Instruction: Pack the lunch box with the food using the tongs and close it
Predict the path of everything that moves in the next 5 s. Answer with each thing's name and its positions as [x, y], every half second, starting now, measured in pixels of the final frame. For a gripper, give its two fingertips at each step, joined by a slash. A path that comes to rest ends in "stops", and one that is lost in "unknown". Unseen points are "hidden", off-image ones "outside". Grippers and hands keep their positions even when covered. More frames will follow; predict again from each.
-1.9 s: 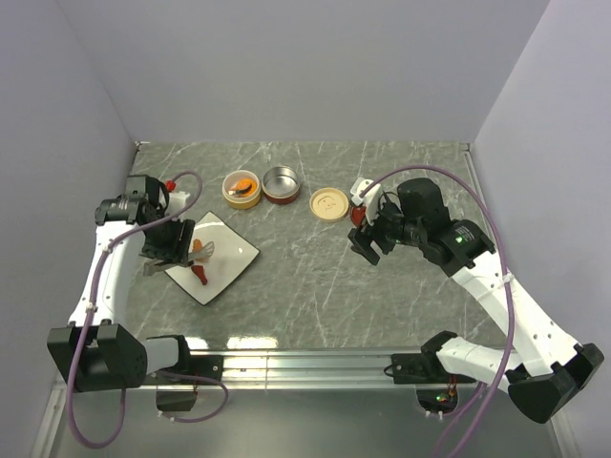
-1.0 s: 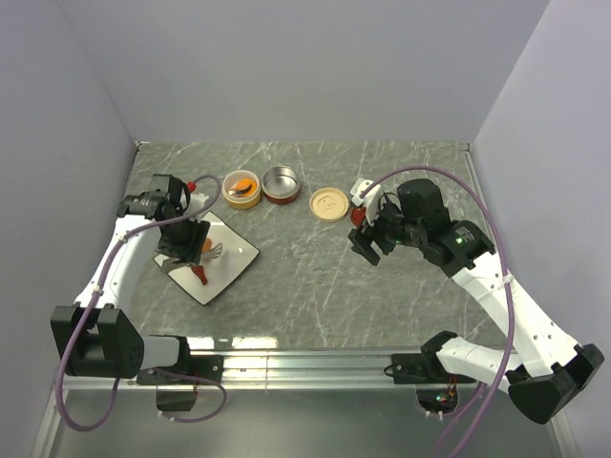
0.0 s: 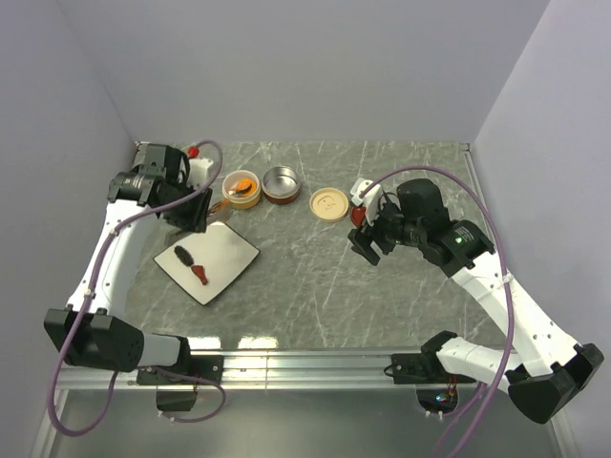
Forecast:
metal tongs: [198, 220] [240, 189] [259, 182] [263, 185] [266, 184] [264, 184] [206, 199] [178, 251] [171, 267] [175, 264] [177, 262]
orange fried food piece: [220, 206] [264, 179] [282, 177] [285, 183] stops
robot's left gripper: [195, 225]/[206, 229] [241, 182]/[250, 186] [256, 184]/[265, 188] [259, 189]/[268, 193] [260, 186]/[273, 191] [256, 183]/[269, 189] [198, 195]/[214, 200] [161, 255]/[181, 257] [158, 270]/[178, 272] [163, 267]/[181, 268] [166, 263]/[182, 266]
robot's right gripper: [352, 247]/[368, 221] [356, 244]/[376, 216] [358, 240]/[378, 213] stops

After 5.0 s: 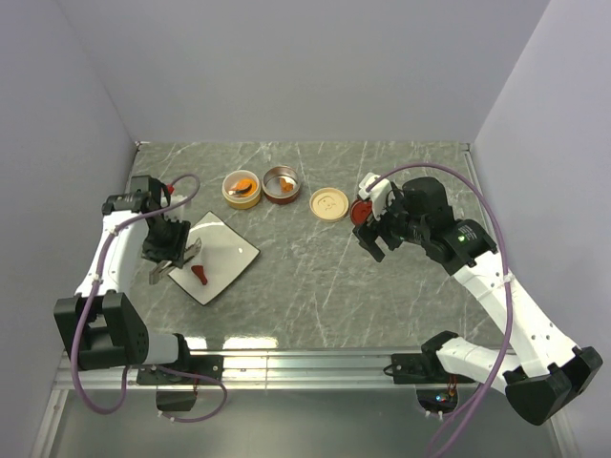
metal tongs: [177, 262] [168, 263] [164, 256] [188, 220] [244, 172] [254, 171] [255, 174] [257, 179] [259, 177] [225, 200] [193, 260]
black spiky food piece: [184, 256] [186, 253] [184, 255] [213, 219] [268, 174] [275, 173] [274, 177] [275, 183] stops
robot's left gripper: [166, 263]/[182, 266] [157, 266]/[174, 270] [158, 259]/[169, 262] [179, 226]/[189, 229] [240, 173]/[248, 177] [253, 172]/[261, 175] [251, 177]/[259, 180] [251, 181]/[261, 186] [248, 175]/[264, 182] [204, 196]/[221, 206] [176, 261]/[194, 271]

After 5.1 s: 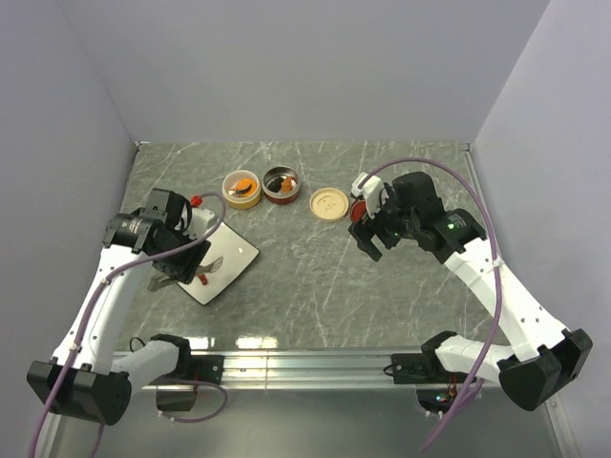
metal tongs: [186, 274] [175, 286] [179, 283] [183, 270] [200, 222] [250, 167] [260, 174] [262, 179] [257, 177] [224, 177] [178, 224]
red toy drumstick: [200, 274] [199, 272] [200, 271] [203, 262] [224, 214] [271, 160] [280, 168] [281, 172] [280, 175] stops
robot's left gripper: [174, 270]/[192, 279] [164, 284]/[182, 292] [169, 282]/[186, 289] [176, 280]/[186, 284] [195, 227]/[204, 232] [247, 166]/[254, 170] [258, 175]/[265, 180] [257, 176]/[267, 183] [257, 172]/[269, 181] [207, 168]/[221, 174] [175, 236]/[188, 241]

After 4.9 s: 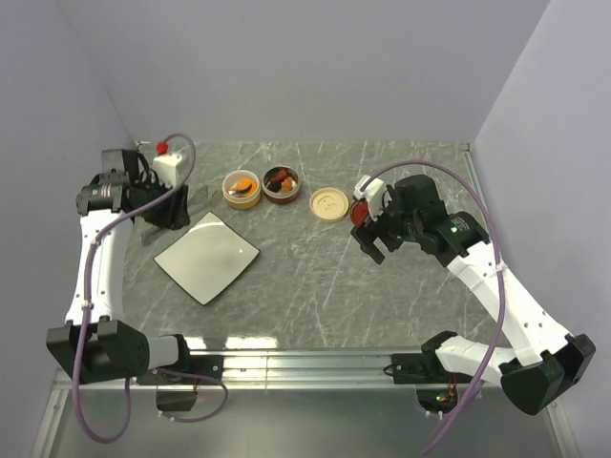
metal tongs: [177, 217] [184, 245] [189, 266] stops
robot's left gripper: [176, 217]/[190, 222] [180, 257]/[192, 265] [178, 271]/[190, 281] [175, 273]/[190, 286] [170, 259]/[190, 276] [172, 194]/[198, 211] [191, 191]/[216, 208] [207, 192]/[229, 204] stops
robot's right gripper: [362, 248]/[382, 221] [362, 248]/[383, 221] [362, 248]/[383, 221] [361, 249]/[381, 222] [361, 249]/[381, 222] [361, 240]/[382, 217] [357, 232]/[376, 212] [329, 226]/[342, 208] [324, 229]/[334, 213] [325, 227]/[331, 217] [325, 225]/[327, 221]

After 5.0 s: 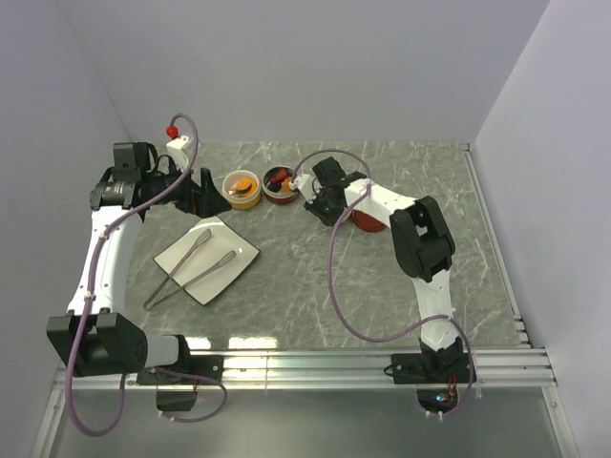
round cream lid: hidden [335, 219] [316, 181] [308, 184] [305, 180] [305, 177] [305, 176] [307, 174] [312, 168] [316, 163] [320, 156]
robot's left gripper: [209, 195]/[231, 205] [207, 187]/[230, 196] [221, 180]/[237, 192] [250, 186]/[260, 220] [263, 174]/[282, 210] [283, 170]/[307, 198] [281, 163]/[307, 188] [266, 159]/[295, 180] [257, 172]/[279, 197] [281, 167]/[295, 187] [292, 148]/[303, 161]
robot's right gripper: [325, 225]/[327, 222] [322, 231]/[322, 231] [309, 186]/[309, 186] [311, 194]/[311, 194] [311, 189]/[311, 189] [307, 180]/[307, 180] [307, 179]/[307, 179] [310, 175]/[310, 175] [313, 178]/[313, 178] [328, 156]/[328, 156] [336, 145]/[336, 145]

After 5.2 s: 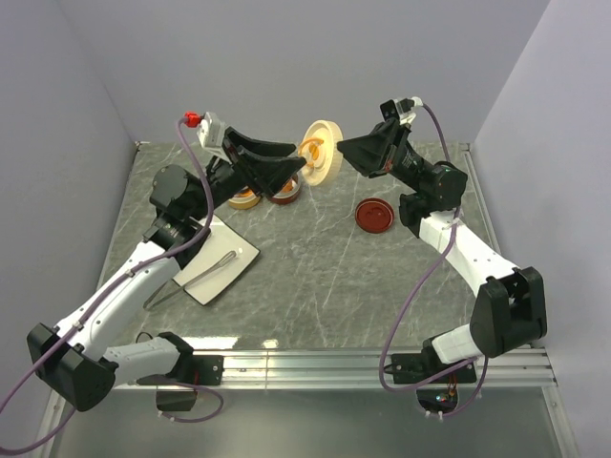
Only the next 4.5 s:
round cream lid: [322, 154] [322, 155] [323, 156] [305, 161] [277, 168] [249, 176] [240, 181] [242, 186] [243, 191] [243, 192]
robot's left gripper: [294, 146]/[304, 158] [305, 148]/[313, 157] [311, 153]/[312, 153] [285, 149]/[285, 149] [242, 158]/[243, 158] [229, 165]/[229, 165] [233, 173]/[233, 173] [236, 178]/[237, 178] [240, 178]/[241, 178] [243, 180]/[243, 180]
robot's right gripper: [337, 143]/[337, 143] [337, 144]/[337, 144] [337, 145]/[337, 145] [343, 143]/[334, 155] [348, 173]/[366, 169] [363, 192]/[388, 182] stops

